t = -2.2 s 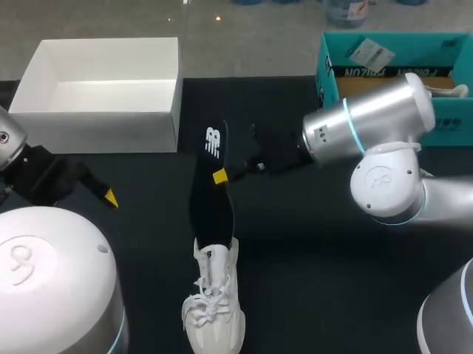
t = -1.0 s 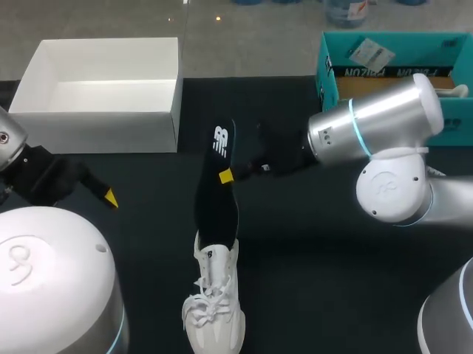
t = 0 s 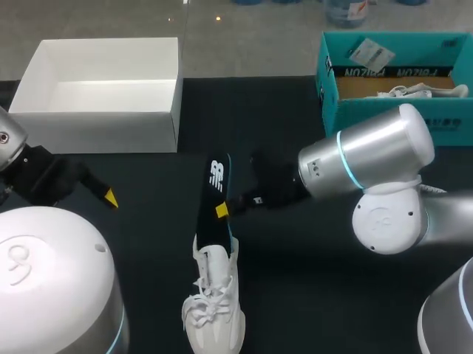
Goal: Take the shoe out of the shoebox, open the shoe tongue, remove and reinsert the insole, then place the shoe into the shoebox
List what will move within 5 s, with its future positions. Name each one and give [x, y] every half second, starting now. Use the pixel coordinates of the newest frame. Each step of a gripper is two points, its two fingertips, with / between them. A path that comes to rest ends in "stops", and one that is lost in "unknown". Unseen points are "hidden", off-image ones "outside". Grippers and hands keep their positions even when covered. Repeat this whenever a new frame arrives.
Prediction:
black insole with white logo: [215, 220] [212, 238] [213, 246] [214, 245] [214, 243] [214, 243] [214, 253] [215, 262] [216, 266] [217, 270] [218, 277]
robot's right gripper: [218, 214]/[219, 214] [214, 236]/[215, 236] [213, 246]/[213, 246] [207, 234]/[222, 234] [204, 223]/[217, 223] [208, 222]/[219, 221] [215, 231]/[215, 231] [214, 245]/[215, 245] [210, 231]/[219, 230] [214, 235]/[214, 235] [210, 244]/[217, 244]

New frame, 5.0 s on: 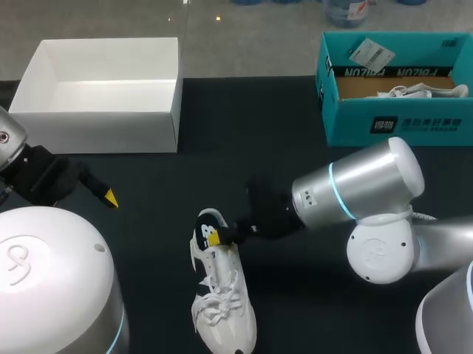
black insole with white logo: [218, 277] [219, 282] [220, 286] stops
robot's left gripper: [113, 209]/[89, 247] [113, 209]/[89, 247] [113, 209]/[89, 247] [113, 210]/[89, 247] [113, 205]/[89, 243] [112, 206]/[88, 244] [116, 209]/[91, 248] [119, 208]/[94, 247] [117, 209]/[92, 247] [123, 213]/[97, 250] [126, 215]/[101, 250]
robot's right gripper: [210, 244]/[217, 244] [210, 227]/[218, 226] [214, 234]/[214, 234] [213, 248]/[214, 248] [201, 227]/[221, 225] [201, 216]/[230, 220] [197, 212]/[232, 216] [192, 217]/[232, 220] [197, 227]/[214, 227] [211, 231]/[211, 231] [214, 241]/[214, 241]

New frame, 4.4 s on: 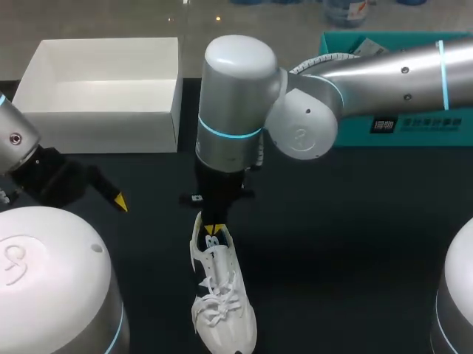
robot's right gripper: [210, 232]/[210, 232] [214, 238]/[214, 238] [214, 253]/[214, 253] [214, 241]/[214, 241] [212, 255]/[212, 255] [212, 261]/[212, 261] [216, 250]/[216, 250] [217, 254]/[217, 254] [216, 252]/[216, 252] [200, 256]/[219, 253] [194, 243]/[217, 238]

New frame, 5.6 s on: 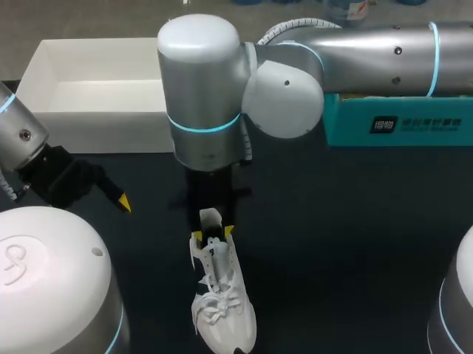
robot's right gripper: [201, 239]/[222, 235] [216, 256]/[216, 256] [212, 245]/[212, 245] [215, 231]/[227, 224] [208, 237]/[239, 213] [210, 238]/[224, 206] [221, 238]/[221, 206] [215, 229]/[213, 198] [207, 230]/[205, 202] [208, 236]/[208, 208] [209, 238]/[209, 216]

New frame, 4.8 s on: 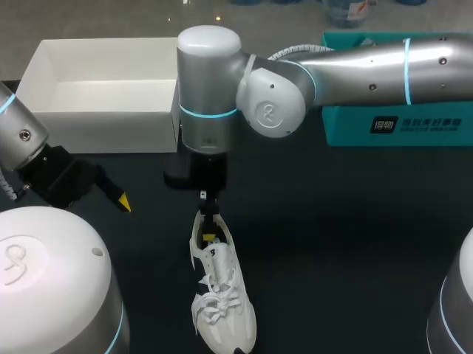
white sneaker: [220, 285] [225, 286] [233, 280] [260, 238] [263, 223] [279, 208] [322, 176] [373, 142] [424, 107] [440, 93] [453, 75]
black insole with white logo: [220, 286] [225, 288] [234, 284] [260, 244] [264, 230] [280, 215] [322, 183] [373, 148] [424, 114] [440, 100] [453, 82]
robot's right gripper: [209, 240]/[209, 213] [209, 232]/[209, 223] [212, 225]/[212, 222] [237, 171]/[237, 168] [242, 151]/[242, 148] [242, 151]/[242, 148] [318, 96]/[318, 93] [391, 57]/[391, 54] [407, 49]/[407, 46] [408, 49]/[407, 46] [433, 21]/[433, 18]

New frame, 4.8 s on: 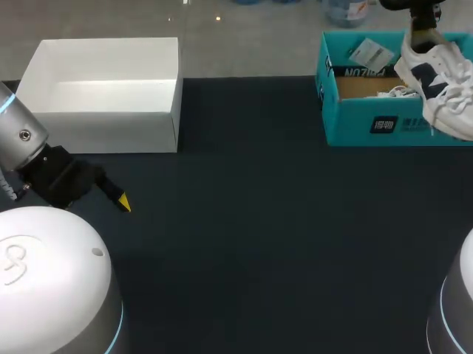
white sneaker: [446, 87] [462, 62] [465, 46] [460, 38] [431, 43] [408, 46] [410, 44] [411, 42] [412, 42] stops
black insole with white logo: [445, 94] [461, 68] [464, 52] [459, 44] hidden hidden hidden hidden hidden hidden hidden
robot's right gripper: [418, 31]/[417, 28] [443, 10]/[442, 7] outside outside [436, 4]/[437, 2] [441, 13]/[443, 11] [441, 12]/[444, 11] [465, 18]/[468, 18] [470, 27]/outside stops

